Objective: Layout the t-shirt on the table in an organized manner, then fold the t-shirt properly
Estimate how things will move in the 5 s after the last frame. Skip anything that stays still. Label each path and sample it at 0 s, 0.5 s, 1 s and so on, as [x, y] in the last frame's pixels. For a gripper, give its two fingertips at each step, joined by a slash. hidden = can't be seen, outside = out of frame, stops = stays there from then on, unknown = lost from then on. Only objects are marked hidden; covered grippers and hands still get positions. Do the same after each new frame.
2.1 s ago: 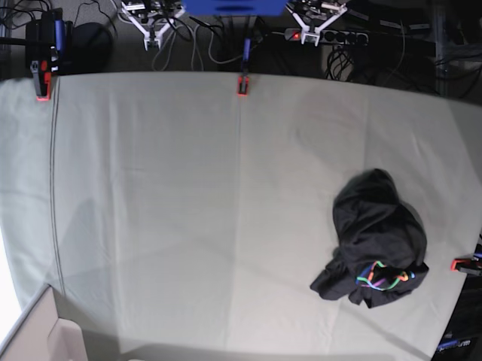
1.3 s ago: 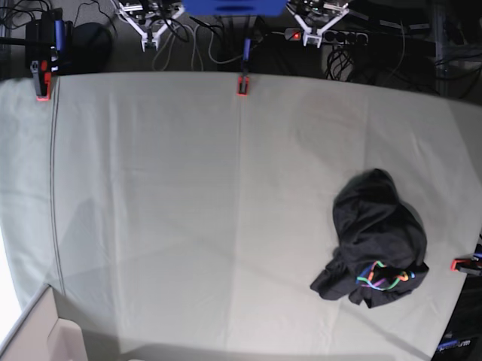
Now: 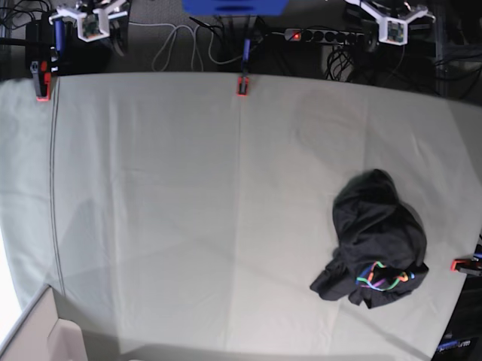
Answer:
black printed t-shirt: [375, 244] [375, 244] [375, 244] [375, 244] [382, 234] [395, 217] [408, 195] stops
robot's left gripper: [369, 48]/[368, 48] [396, 125]/[378, 127] [417, 183]/[396, 195] [397, 194]/[377, 208] [382, 204]/[377, 209] [424, 181]/[423, 181] [469, 106]/[468, 107] [467, 106]/[467, 107] outside/[480, 110] [427, 168]/[415, 179] [413, 169]/[399, 180]
robot's right gripper: [122, 51]/[121, 51] [170, 97]/[152, 102] [181, 90]/[155, 99] [179, 83]/[155, 92] [180, 80]/[155, 89] [179, 80]/[155, 89] [191, 83]/[166, 93] [221, 80]/[196, 91] [218, 80]/[194, 91] [218, 80]/[193, 92] [214, 77]/[190, 89]

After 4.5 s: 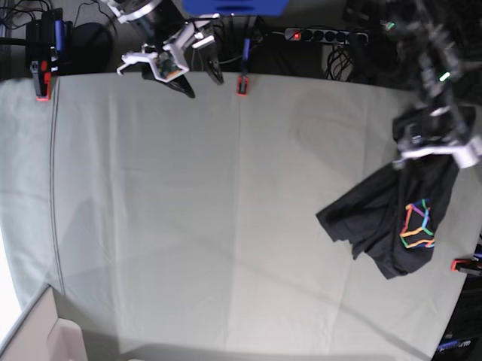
black printed t-shirt: [408, 195] [408, 195] [408, 195] [408, 195] [381, 207] [333, 209] [297, 202] [297, 202] [297, 203] [301, 213] [302, 225]
robot's left gripper: [427, 168]/[415, 179] [413, 169]/[399, 180] [412, 173]/[399, 182] [409, 176]/[408, 176] [372, 249]/[371, 249] [191, 238]/[187, 237] [280, 236]/[233, 224] [433, 172]/[404, 190] [417, 187]/[406, 195] [436, 254]/[435, 254] [372, 351]/[372, 352]
robot's right gripper: [218, 80]/[193, 92] [214, 77]/[190, 89] [214, 76]/[190, 88] [214, 76]/[190, 88] [213, 75]/[189, 88] [199, 78]/[176, 89] [199, 78]/[176, 89] [199, 81]/[176, 93] stops

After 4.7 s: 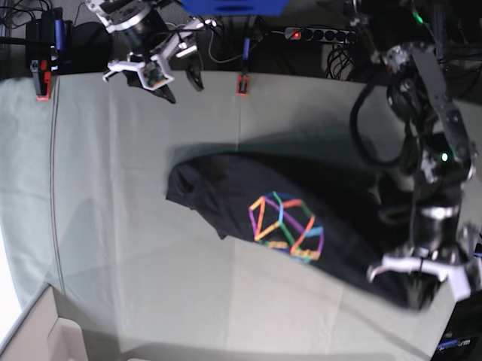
black printed t-shirt: [303, 220] [301, 229] [300, 236] [300, 236] [300, 236] [300, 236] [302, 235] [309, 229] [316, 223] [324, 216] [336, 210]
robot's left gripper: [418, 308]/[417, 308] [343, 338]/[340, 339] [400, 283]/[371, 294] [436, 193]/[415, 208] [431, 191]/[427, 195] [480, 169]/[480, 169] [447, 191]/[434, 207] [420, 203]/[410, 212] [458, 178]/[457, 179] [459, 155]/[458, 156] [471, 144]/[471, 145]
robot's right gripper: [198, 86]/[175, 97] [198, 81]/[176, 92] [199, 81]/[176, 92] [198, 85]/[175, 96] [187, 101]/[161, 112] [209, 143]/[177, 159] [211, 131]/[182, 146] [202, 115]/[173, 130] [210, 158]/[180, 173] [210, 172]/[181, 186] [192, 179]/[191, 179]

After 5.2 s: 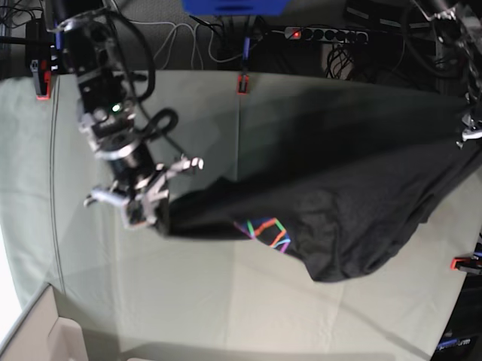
black printed t-shirt: [343, 208] [343, 216] [343, 224] [346, 215] [346, 214] [346, 214] [318, 217] [282, 199] [265, 232] [248, 300] [177, 331]
robot's left gripper: outside outside outside outside outside outside outside outside [441, 287]/[440, 288] outside outside
robot's right gripper: [162, 231]/[160, 231] [198, 316]/[196, 317] [249, 304]/[242, 307] [237, 266]/[209, 277] [211, 251]/[185, 254] [217, 245]/[215, 245] [125, 229]/[122, 230] [60, 154]/[58, 153] [41, 233]/[39, 233] outside outside

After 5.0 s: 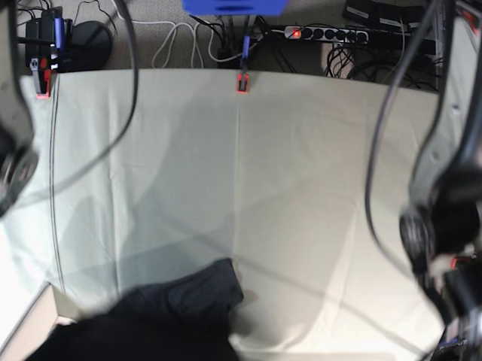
black printed t-shirt: [177, 331] [216, 301] [254, 243] [256, 225] [259, 208] [262, 202] [256, 233] [246, 289] [263, 298] [258, 283] [254, 269]
robot's left gripper: outside [441, 324]/[440, 325] [441, 169]/[441, 170] [442, 122]/[442, 123] [462, 120]/[461, 121] outside outside outside outside outside [450, 337]/[449, 338]
robot's right gripper: outside [12, 284]/[10, 283] [69, 168]/[67, 167] [81, 122]/[79, 122] [63, 115]/[61, 114] [16, 120]/[15, 120] outside outside outside outside outside

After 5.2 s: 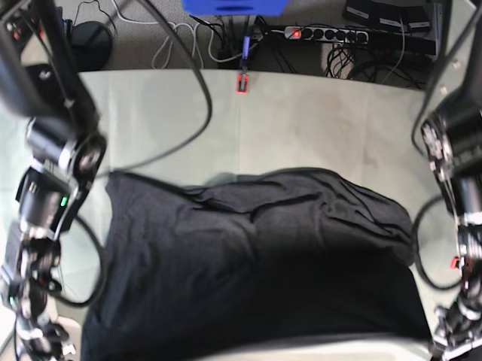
black printed t-shirt: [252, 263] [256, 247] [257, 242] [258, 242] [260, 241] [262, 240] [271, 228] [282, 214] [288, 214] [286, 219] [285, 220]
robot's left gripper: [439, 354]/[438, 355] [441, 335]/[432, 350] [432, 227]/[413, 248] [417, 209]/[393, 225] [381, 225]/[380, 225] [403, 188]/[403, 189] [445, 168]/[444, 169] [470, 164]/[470, 165] outside outside [480, 178]/[480, 178]
robot's right gripper: outside outside/[64, 357] [84, 271]/[55, 265] [115, 185]/[85, 182] [118, 168]/[88, 166] [138, 181]/[110, 179] [153, 182]/[139, 183] [115, 158]/[114, 158] [97, 225]/[96, 225] [154, 263]/[144, 266] [157, 183]/[137, 187]

